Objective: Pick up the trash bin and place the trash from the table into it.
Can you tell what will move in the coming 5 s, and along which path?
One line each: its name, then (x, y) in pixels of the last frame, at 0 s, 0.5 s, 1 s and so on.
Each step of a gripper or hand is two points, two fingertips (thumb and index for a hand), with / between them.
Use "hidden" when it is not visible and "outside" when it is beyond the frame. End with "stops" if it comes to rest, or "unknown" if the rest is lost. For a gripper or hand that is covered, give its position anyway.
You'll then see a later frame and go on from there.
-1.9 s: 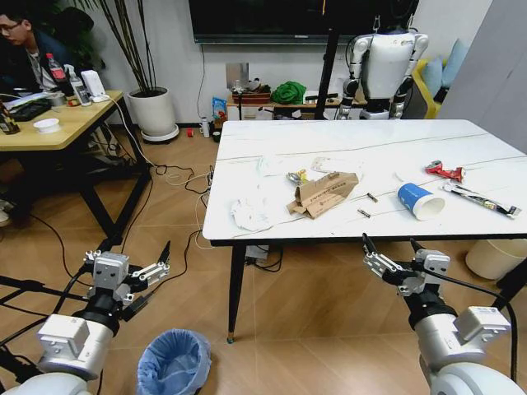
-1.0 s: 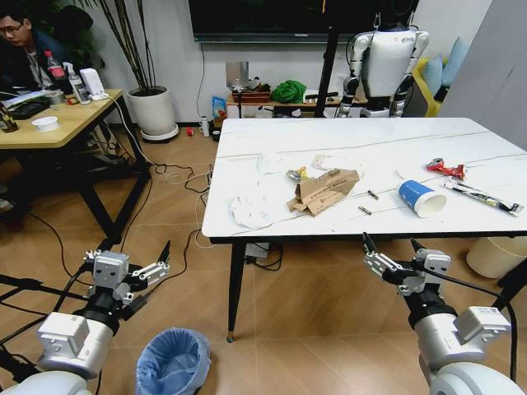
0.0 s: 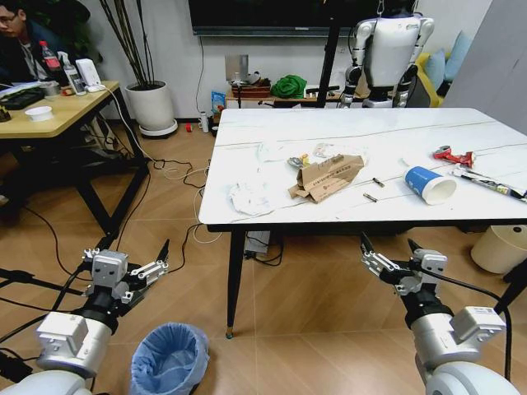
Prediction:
trash bin with blue liner: (170, 362) (168, 361) (167, 359) (165, 357) (162, 356) (160, 354) (158, 352) (155, 350) (153, 348) (151, 347) (149, 345)
crushed brown cardboard box: (328, 178) (329, 171) (330, 164) (332, 157) (334, 149) (336, 141) (338, 133) (340, 124) (342, 115) (344, 106) (347, 95)
robot's left gripper: (121, 234)/(166, 243) (121, 233)/(166, 242) (121, 234)/(166, 243) (122, 234)/(167, 243) (119, 236)/(164, 245) (112, 236)/(158, 243) (108, 231)/(154, 237) (106, 231)/(152, 237) (108, 227)/(154, 234) (108, 223)/(154, 230) (112, 226)/(157, 233)

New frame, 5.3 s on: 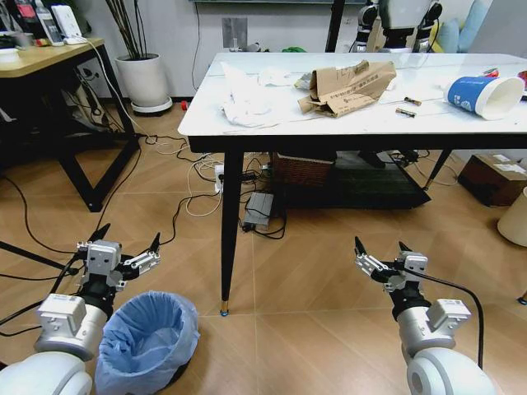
trash bin with blue liner: (147, 343) (147, 343) (147, 343) (147, 342) (147, 342) (147, 342) (147, 342) (153, 343) (161, 343) (177, 332) (191, 326)
robot's left gripper: (112, 228)/(157, 235) (101, 272)/(143, 278) (86, 321)/(124, 323) (89, 318)/(126, 321) (101, 324)/(135, 327) (98, 333)/(132, 334) (100, 337)/(131, 338) (112, 338)/(125, 338) (131, 334)/(131, 334) (140, 325)/(140, 325) (159, 306)/(159, 306)
robot's right gripper: (396, 242)/(359, 239) (392, 237)/(356, 234) (390, 239)/(356, 234) (386, 236)/(351, 232) (375, 243)/(341, 239) (374, 246)/(341, 242) (373, 250)/(341, 246) (374, 250)/(341, 247) (372, 250)/(339, 248) (383, 255)/(349, 253) (394, 265)/(357, 262)

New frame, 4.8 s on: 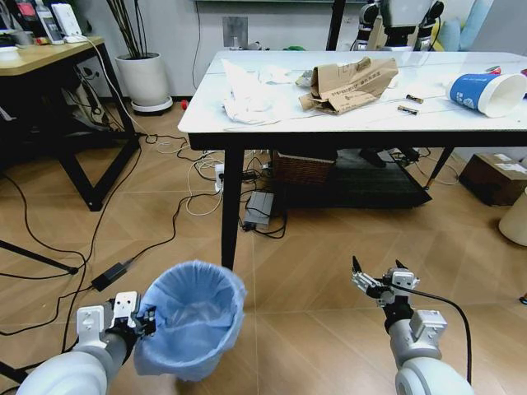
trash bin with blue liner: (189, 321) (194, 333) (215, 312) (216, 320) (217, 328) (217, 333) stops
crushed brown cardboard box: (349, 85) (349, 85) (349, 85) (349, 85) (349, 85) (341, 89) (322, 98) (320, 108) (330, 118) (339, 129) (348, 139)
robot's left gripper: (153, 310)/(153, 310) (156, 319)/(156, 319) (178, 295)/(178, 295) (200, 322)/(201, 322) (188, 320)/(188, 320) (181, 314)/(182, 314) stops
robot's right gripper: (393, 260)/(356, 258) (397, 268)/(360, 266) (398, 272)/(359, 269) (399, 275)/(360, 272) (401, 274)/(362, 271) (402, 271)/(363, 268) (403, 268)/(363, 264) (399, 269)/(360, 265) (393, 269)/(355, 266) stops

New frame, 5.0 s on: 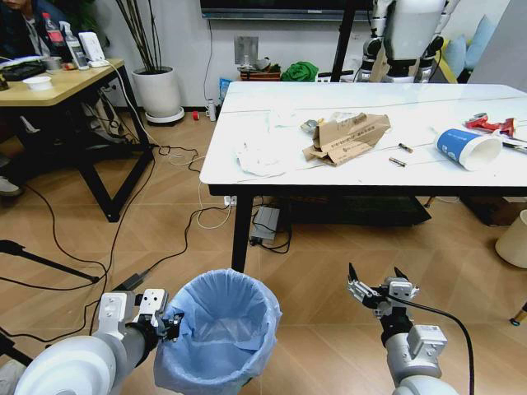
crushed brown cardboard box: (348, 139) (347, 146) (346, 154) (343, 161) (341, 169) (340, 175) (338, 181) (336, 188) (334, 194) (333, 199) (332, 204)
seated person's hand: outside outside outside outside outside outside (43, 72)/(44, 77) (38, 80)/(36, 84) (37, 86)/(35, 90) (40, 89)/(37, 93) (42, 92)/(40, 96)
robot's right gripper: (391, 267)/(353, 265) (393, 269)/(355, 266) (394, 269)/(355, 266) (395, 268)/(356, 266) (400, 268)/(360, 265) (400, 270)/(361, 266) (401, 277)/(361, 272) (412, 269)/(370, 263) (413, 263)/(371, 257) stops

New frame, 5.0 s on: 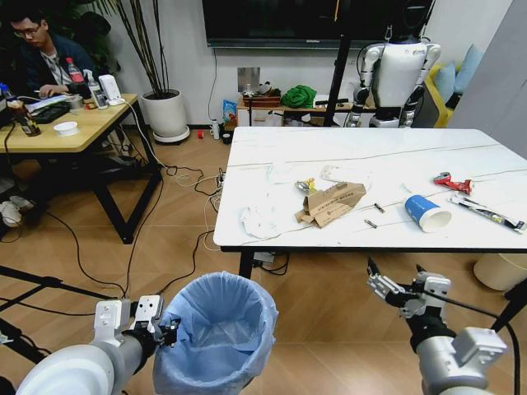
trash bin with blue liner: (216, 337) (218, 337) (219, 337) (221, 335) (222, 333) (223, 332) (223, 332) (225, 331) (229, 330) stops
crushed brown cardboard box: (332, 204) (332, 204) (332, 204) (332, 204) (332, 204) (332, 204) (334, 201) (335, 186) (328, 158) (305, 144) (276, 178)
robot's left gripper: (178, 322)/(178, 322) (182, 320)/(182, 320) (184, 317)/(185, 317) (186, 314)/(187, 314) (186, 311)/(186, 311) (187, 311)/(187, 311) (186, 311)/(187, 311) (187, 310)/(187, 310) (191, 309)/(191, 309) (193, 310)/(193, 310) (195, 315)/(195, 315)
robot's right gripper: (413, 264)/(372, 258) (426, 220)/(389, 211) (415, 188)/(380, 182) (371, 183)/(340, 175) (344, 193)/(314, 186) (333, 195)/(305, 186) (329, 199)/(308, 192) (323, 200)/(318, 198) (325, 177)/(325, 177) (306, 146)/(305, 146) (291, 197)/(290, 197)

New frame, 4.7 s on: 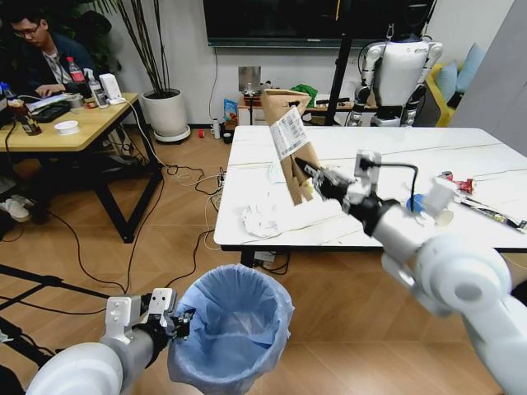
crushed brown cardboard box: (291, 143) (266, 202) (250, 251) (244, 285) (243, 297) (243, 297) (242, 298) (243, 294) (244, 284) (245, 279) (246, 285)
robot's left gripper: (193, 311)/(193, 311) (197, 317)/(197, 317) (201, 317)/(202, 317) (202, 318)/(202, 318) (202, 317)/(202, 317) (199, 316)/(200, 316) (201, 318)/(201, 318) (201, 319)/(202, 319) (200, 319)/(200, 319) (198, 314)/(199, 314) (199, 307)/(199, 307)
robot's right gripper: (300, 160)/(300, 160) (285, 227)/(284, 227) (267, 278)/(267, 278) (265, 309)/(264, 310) (273, 296)/(259, 317) (283, 298)/(257, 332) (283, 302)/(259, 330) (273, 310)/(263, 322) (274, 313)/(274, 313) (275, 306)/(275, 306) (282, 310)/(281, 310)

